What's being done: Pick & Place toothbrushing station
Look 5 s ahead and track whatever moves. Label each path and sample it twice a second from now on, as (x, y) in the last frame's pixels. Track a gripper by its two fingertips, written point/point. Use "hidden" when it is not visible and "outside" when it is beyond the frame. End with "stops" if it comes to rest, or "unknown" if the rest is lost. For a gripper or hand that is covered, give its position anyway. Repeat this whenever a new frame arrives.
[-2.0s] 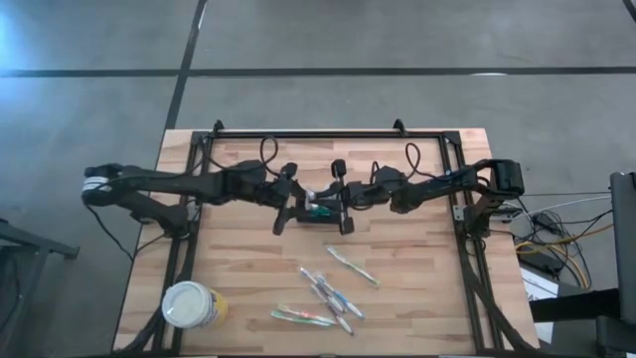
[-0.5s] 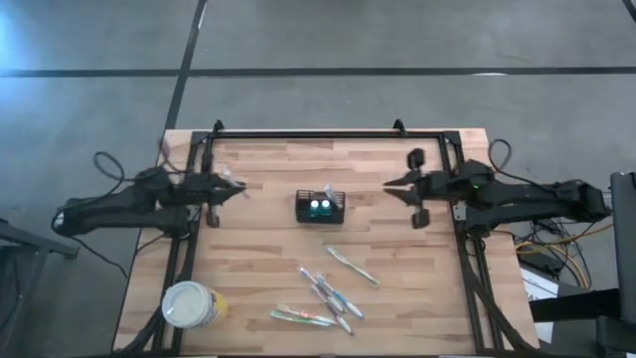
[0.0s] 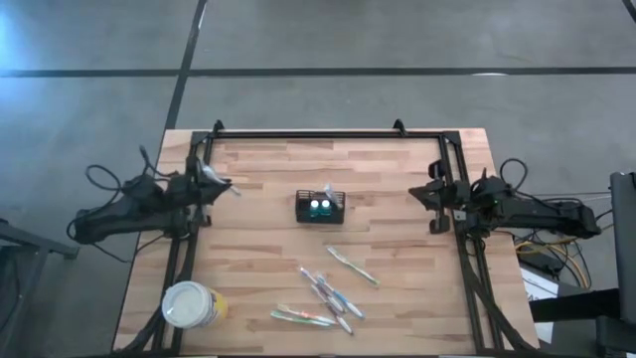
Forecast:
wrapped white toothbrush: (222, 180) (229, 182) (248, 181) (268, 180) (289, 179) (302, 179) (305, 185) (308, 191) stops
robot's left gripper: (230, 182)/(230, 183) (236, 182)/(236, 183) (238, 180)/(238, 182) (286, 176)/(286, 178) (305, 172)/(305, 173) (308, 176)/(309, 177) (312, 180)/(312, 181) (316, 188)/(316, 190) (316, 187)/(316, 192) (315, 180)/(316, 198) (289, 178)/(290, 197)

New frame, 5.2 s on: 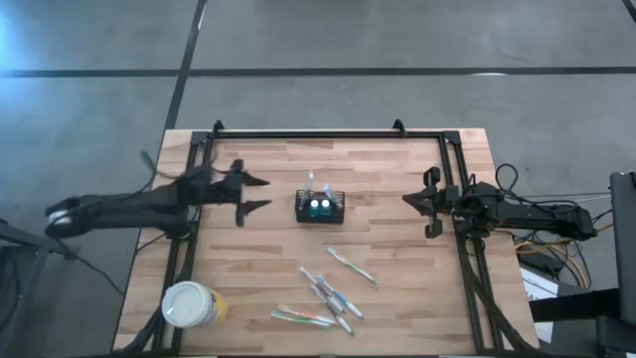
wrapped green and white toothbrush: (352, 266) (352, 266) (352, 266) (352, 266) (352, 266) (352, 266) (351, 264) (344, 259) (338, 254) (365, 233) (394, 212)
robot's left gripper: (269, 180)/(270, 198) (252, 197)/(252, 198) stops
robot's right gripper: (402, 198)/(402, 198) (397, 200)/(397, 200) (394, 199)/(394, 199) (379, 224)/(379, 224) (357, 249)/(358, 245) (342, 263)/(346, 252) (342, 265)/(346, 254) (343, 257)/(343, 256) (333, 253)/(333, 253) (361, 226)/(361, 226) (398, 213)/(398, 213)

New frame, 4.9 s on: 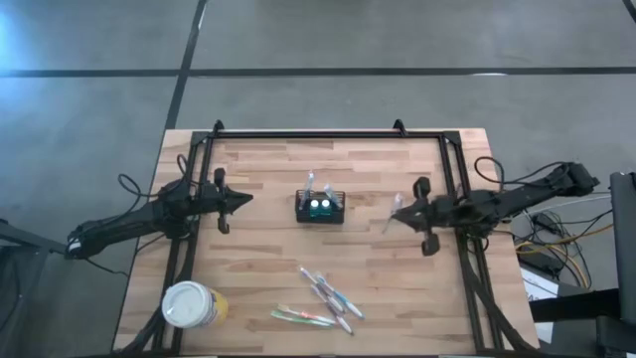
wrapped green and white toothbrush: (393, 213) (399, 208) (406, 204) (412, 200) (373, 201) (346, 198) (337, 199) stops
robot's right gripper: (392, 215)/(392, 214) (410, 210)/(410, 209) (415, 208)/(415, 207) (415, 198)/(415, 197) (372, 202)/(372, 201) (342, 198)/(342, 198) (335, 198)/(336, 198) (333, 200)/(333, 200) (332, 202)/(332, 202) (331, 204)/(332, 203) (330, 207)/(334, 197)

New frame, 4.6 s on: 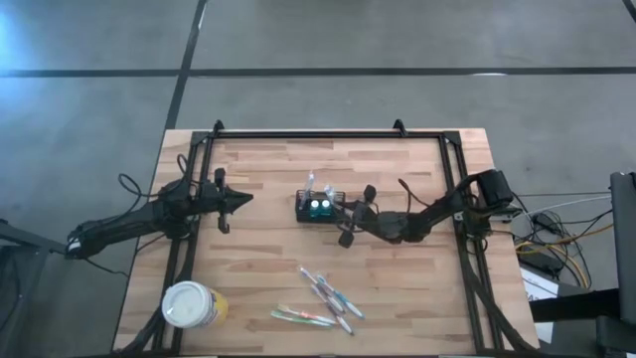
robot's right gripper: (331, 205)/(332, 202) (330, 208)/(335, 197) (343, 201)/(349, 189) (382, 205)/(385, 199) (389, 207)/(389, 207) (387, 220)/(387, 220) (339, 257)/(339, 257) (301, 306)/(302, 304) (301, 330)/(301, 318) (305, 328)/(305, 320) (307, 320)/(307, 319)

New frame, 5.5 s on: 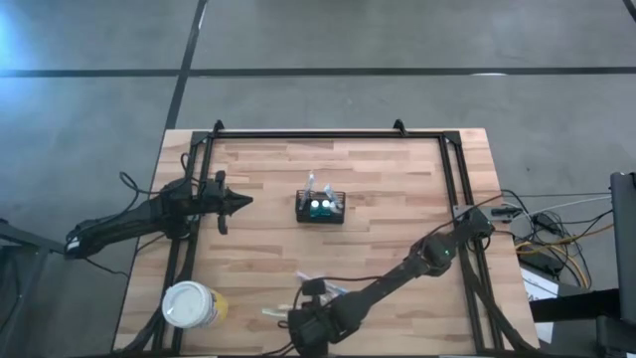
wrapped green toothbrush: (292, 316) (278, 302) (272, 291) (313, 266) (354, 241) (396, 216) (368, 210) (341, 204) (323, 201) (307, 198) (307, 198)
robot's left gripper: (252, 200)/(252, 201) (252, 204)/(252, 205) (251, 201)/(251, 202) (252, 202)/(252, 203) (252, 202)/(252, 203) (252, 202)/(252, 203) (254, 197)/(254, 198) (271, 186)/(271, 187) (287, 177)/(288, 189) (302, 182)/(300, 196) (305, 190)/(301, 203)
robot's right gripper: (300, 316)/(300, 315) (292, 300)/(292, 299) (299, 283)/(299, 282) (354, 243)/(354, 242) (373, 226)/(373, 225) (390, 222)/(390, 221) (378, 210)/(378, 208) (344, 214)/(344, 213) (320, 209)/(320, 208) (308, 201)/(307, 200) (307, 199)/(307, 198)

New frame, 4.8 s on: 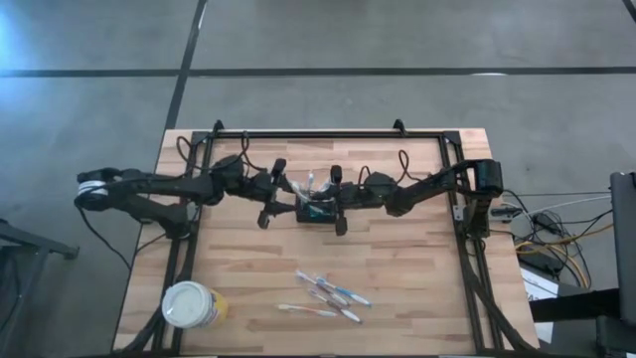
wrapped green toothbrush: (307, 198) (307, 197) (296, 197) (279, 197) (262, 192) (250, 188) (244, 187) (244, 188) (247, 191) (277, 191) (295, 193)
robot's left gripper: (304, 190)/(301, 204) (305, 187)/(303, 199) (304, 193)/(304, 194) (280, 193)/(280, 194) (256, 188)/(256, 190) (252, 185)/(252, 186) (243, 185)/(243, 186) (243, 185)/(243, 187) (244, 187)/(244, 189) (279, 187)/(279, 188) (298, 186)/(298, 188)
robot's right gripper: (307, 201)/(307, 200) (307, 197)/(307, 196) (307, 200)/(307, 196) (335, 199)/(335, 188) (385, 193)/(386, 191) (394, 191)/(394, 191) (407, 189)/(407, 189) (410, 191)/(410, 190) (409, 191)/(409, 191) (405, 193)/(405, 193) (402, 194)/(402, 194)

